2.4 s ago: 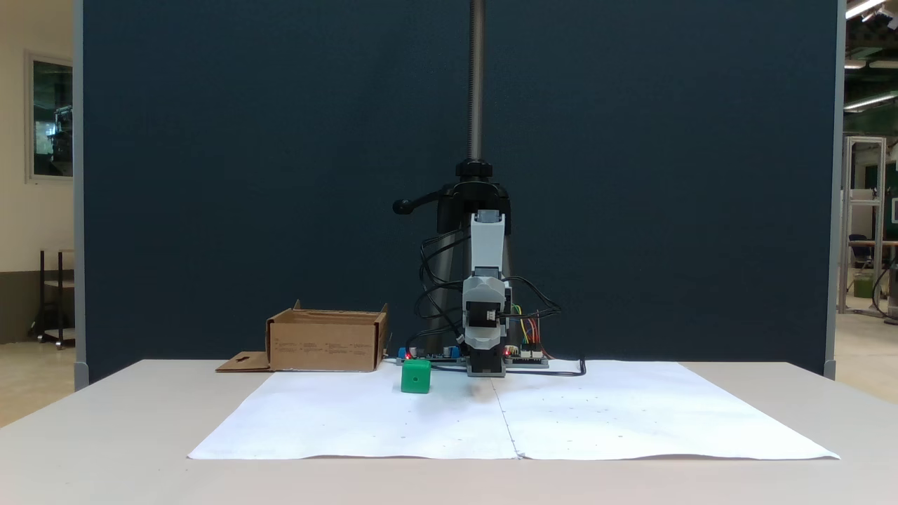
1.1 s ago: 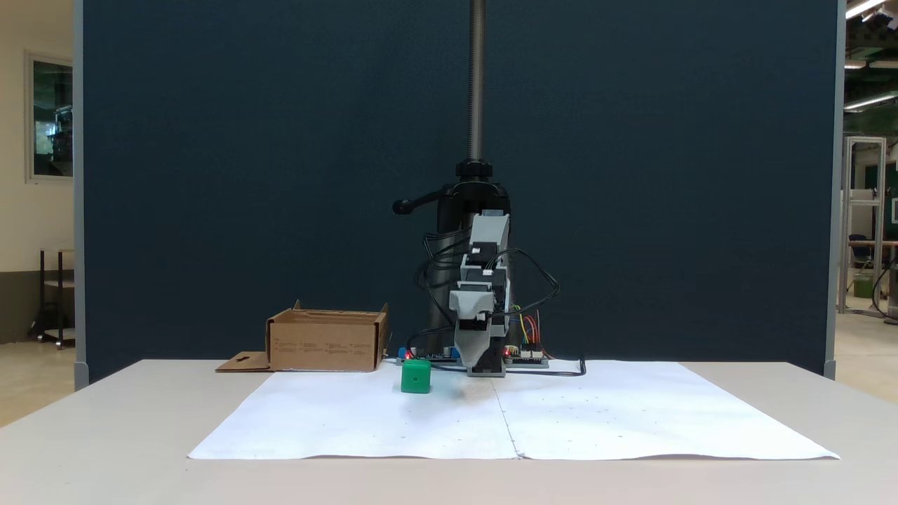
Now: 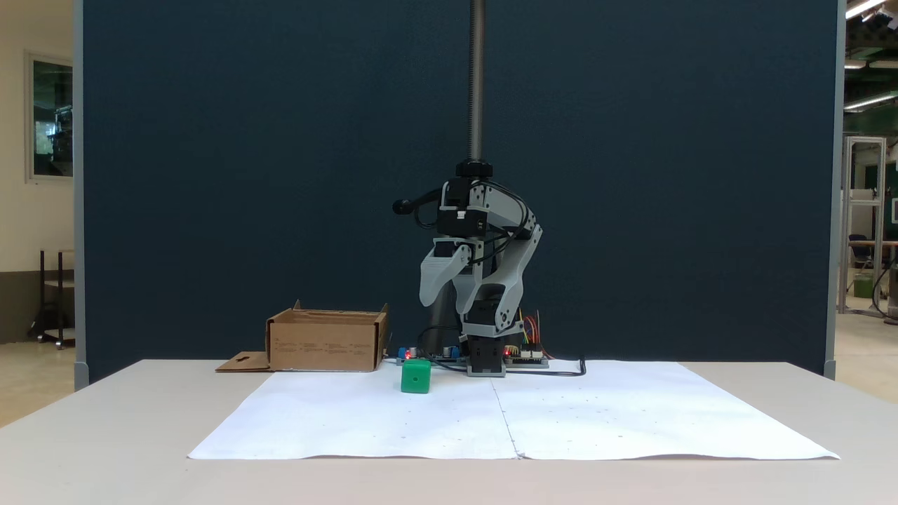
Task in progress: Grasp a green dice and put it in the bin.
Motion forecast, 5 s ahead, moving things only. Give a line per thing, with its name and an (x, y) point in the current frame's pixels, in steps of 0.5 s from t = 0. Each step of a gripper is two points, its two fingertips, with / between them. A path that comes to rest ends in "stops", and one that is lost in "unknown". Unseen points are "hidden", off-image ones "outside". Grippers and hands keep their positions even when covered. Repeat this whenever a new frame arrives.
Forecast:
grey robot gripper: (425, 306)/(431, 303) (420, 314)/(430, 313) (414, 322)/(429, 324) (408, 330)/(428, 334) (411, 342)/(426, 345) (413, 353)/(423, 355) (410, 361)/(421, 361) (408, 369)/(420, 368) (411, 378)/(421, 375) (414, 386)/(422, 380) (411, 387)/(421, 380)

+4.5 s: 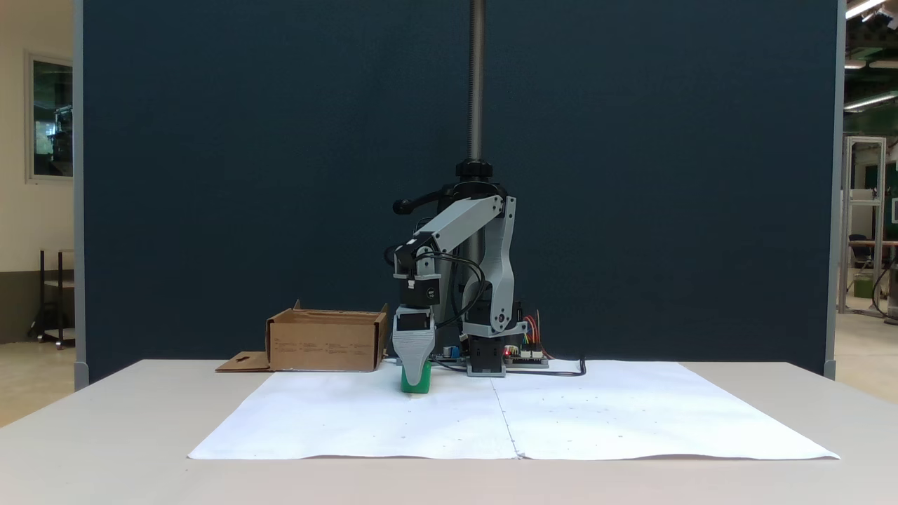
green dice: (415, 376) (415, 376) (415, 376) (415, 376) (415, 376) (415, 376) (412, 375) (388, 348) (343, 292) (319, 284) hidden
grey robot gripper: (414, 386)/(422, 380) (411, 387)/(421, 380) (413, 384)/(422, 378) (408, 382)/(419, 377) (410, 385)/(419, 380) (412, 389)/(419, 383) (408, 390)/(415, 384) (379, 358)/(391, 359) (325, 289)/(345, 307) (298, 279)/(320, 299) (293, 272)/(314, 296)

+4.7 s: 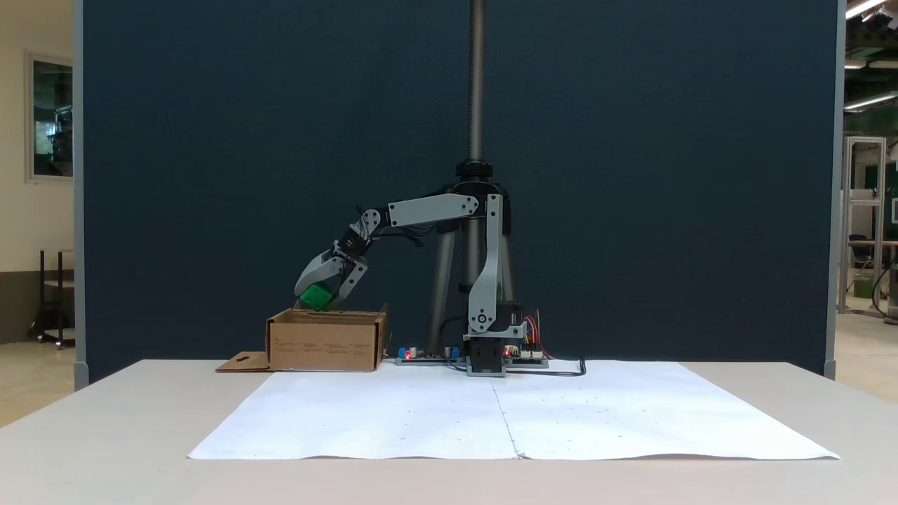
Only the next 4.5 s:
grey robot gripper: (296, 293)/(317, 310) (292, 259)/(312, 287) (287, 224)/(307, 264) (313, 231)/(330, 271) (383, 300)/(393, 325) (453, 369)/(456, 378) (484, 363)/(484, 367) (489, 305)/(489, 312) (494, 260)/(494, 268) (495, 244)/(495, 251)

